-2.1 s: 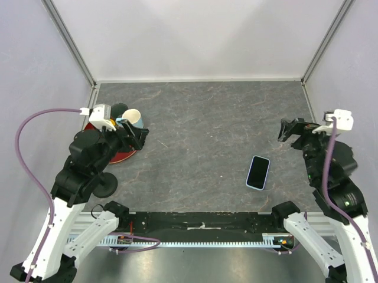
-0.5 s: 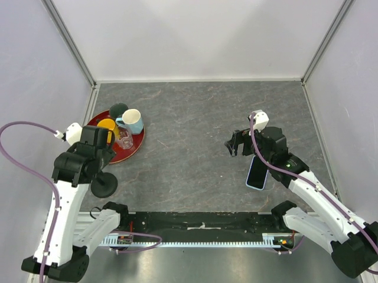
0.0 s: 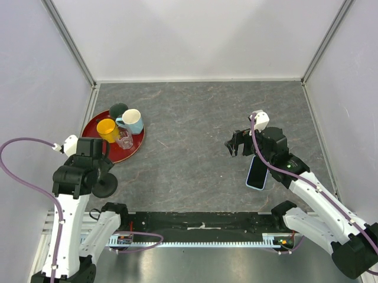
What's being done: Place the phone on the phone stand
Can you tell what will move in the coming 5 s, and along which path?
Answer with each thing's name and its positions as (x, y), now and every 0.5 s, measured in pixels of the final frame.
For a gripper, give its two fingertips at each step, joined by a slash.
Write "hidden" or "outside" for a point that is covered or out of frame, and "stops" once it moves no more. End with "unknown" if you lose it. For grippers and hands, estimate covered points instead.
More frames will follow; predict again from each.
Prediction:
black phone stand with round base: (103, 180) (103, 180) (103, 180) (103, 180) (103, 181) (103, 184) (101, 188) stops
robot's left gripper: (97, 173)/(106, 164) (99, 175)/(108, 167) (98, 174)/(105, 167) (99, 174)/(104, 168) (102, 172)/(102, 171) (124, 168)/(124, 168) (152, 171)/(152, 171) (144, 167)/(151, 163) (99, 166)/(115, 150) (86, 163)/(106, 154) (85, 154)/(99, 149)
robot's right gripper: (226, 143)/(244, 137) (226, 143)/(244, 137) (227, 143)/(244, 137) (227, 143)/(245, 137) (227, 143)/(245, 138) (226, 144)/(244, 140) (226, 144)/(244, 141) (214, 147)/(230, 142) (195, 160)/(210, 152) (168, 170)/(178, 156) (116, 171)/(127, 170)

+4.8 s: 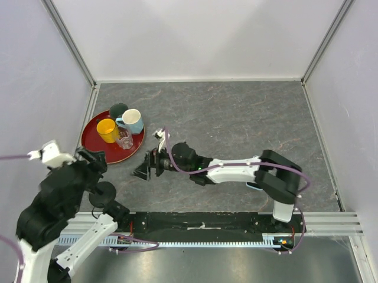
black phone stand with round base: (101, 189) (101, 189) (101, 189) (101, 189) (136, 176) (172, 162) (193, 154) stops
robot's left gripper: (88, 159)/(103, 151) (89, 147)/(104, 146) (88, 150)/(102, 149) (87, 150)/(101, 149) (102, 148)/(116, 148) (159, 141)/(169, 143) (175, 131)/(184, 135) (177, 139)/(185, 146) (191, 123)/(197, 128) (189, 128)/(195, 133) (186, 127)/(192, 132)
robot's right gripper: (132, 172)/(143, 164) (91, 182)/(102, 184) (87, 181)/(97, 186) (92, 181)/(95, 183) (148, 156)/(151, 160) (187, 140)/(190, 144) (193, 139)/(195, 146) (205, 149)/(214, 156) (242, 146)/(262, 153) (271, 155)/(287, 168) (269, 162)/(281, 176)

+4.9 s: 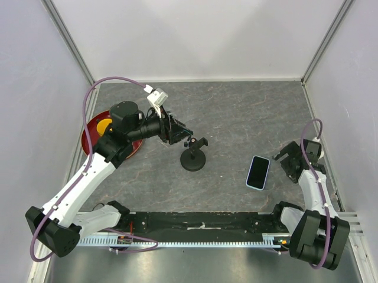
phone with light blue case: (258, 173) (258, 173) (245, 169) (245, 169) (245, 169) (245, 169) (245, 169) (245, 169) (245, 169) (243, 154) (228, 142)
robot's left gripper: (186, 126)/(192, 132) (186, 127)/(192, 132) (185, 127)/(192, 133) (185, 127)/(192, 132) (183, 126)/(190, 132) (184, 127)/(191, 132) (184, 127)/(191, 133) (185, 128)/(191, 133) (186, 128)/(192, 133) (192, 132)/(197, 137) (205, 145)/(209, 152)
robot's right gripper: (274, 158)/(287, 173) (263, 160)/(275, 174) (241, 163)/(254, 174) (244, 156)/(262, 164) (242, 157)/(259, 168) (240, 159)/(254, 173) (241, 160)/(254, 174) (243, 161)/(253, 174) (243, 161)/(254, 174) (240, 148)/(253, 154) (227, 136)/(238, 139)

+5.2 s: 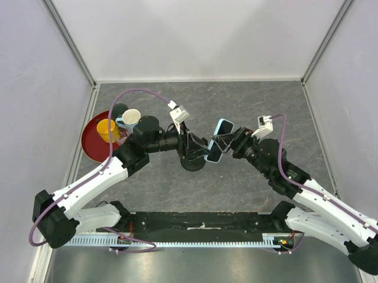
phone with light blue case: (219, 140) (209, 140) (207, 143) (212, 157) (215, 169) (215, 176) (214, 179) (235, 163) (254, 151) stops
robot's left gripper: (205, 143)/(210, 151) (205, 147)/(206, 148) (203, 148)/(203, 148) (207, 162)/(207, 162) (209, 174)/(209, 174) (211, 180)/(211, 180) (210, 183)/(210, 183) (213, 163)/(214, 171) (189, 134)/(198, 139) (189, 142)/(200, 148) (191, 147)/(195, 149)
robot's right gripper: (214, 137)/(226, 140) (202, 137)/(215, 141) (209, 135)/(227, 136) (217, 158)/(233, 144) (221, 179)/(229, 161) (219, 178)/(222, 169) (217, 182)/(218, 176) (230, 167)/(231, 165) (260, 149)/(262, 148) (257, 147)/(259, 147) (256, 149)/(258, 148)

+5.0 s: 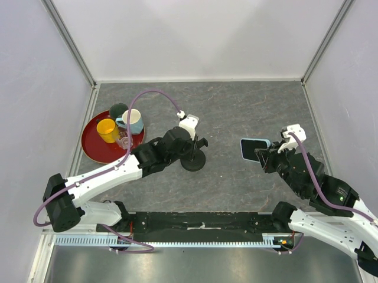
phone with light blue case: (256, 150) (243, 155) (237, 159) (239, 159) (237, 159) (237, 158) (232, 160) (229, 161) (226, 162) (225, 162) (215, 166)
black phone stand with round base: (193, 154) (200, 165) (205, 173) (201, 172) stops
robot's left gripper: (191, 147)/(195, 149) (197, 157)/(199, 161) (199, 166)/(201, 170) (191, 158)/(196, 169) (190, 158)/(193, 164) (193, 165)/(196, 173) (190, 161)/(192, 165) (188, 156)/(191, 160) (190, 159)/(192, 164) (191, 160)/(192, 161) (192, 157)/(192, 158)
robot's right gripper: (256, 149)/(258, 148) (236, 158)/(238, 157) (239, 157)/(241, 156) (241, 157)/(242, 156) (240, 157)/(241, 156) (240, 157)/(242, 156) (234, 158)/(236, 157) (230, 160)/(232, 159) (229, 160)/(230, 159) (228, 160)/(229, 159) (227, 163)/(228, 162)

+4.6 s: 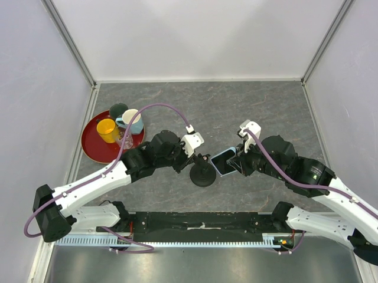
phone with light blue case: (225, 162) (211, 168) (196, 175) (191, 172) (188, 171) (192, 172) (196, 171) (198, 172) (203, 176) (221, 171) (225, 168)
robot's left gripper: (192, 159)/(193, 160) (192, 157)/(192, 158) (192, 160)/(193, 160) (190, 161)/(191, 162) (189, 161)/(190, 162) (192, 164)/(192, 165) (191, 164)/(191, 164) (189, 162)/(189, 162) (192, 159)/(197, 168) (189, 158)/(197, 164) (194, 166)/(199, 169)
robot's right gripper: (228, 160)/(230, 158) (223, 169)/(224, 167) (198, 176)/(198, 174) (190, 169)/(189, 167) (189, 169)/(189, 167) (196, 173)/(195, 171) (196, 171)/(196, 169) (198, 171)/(197, 169) (202, 175)/(202, 173) (228, 168)/(229, 167) (227, 170)/(228, 168)

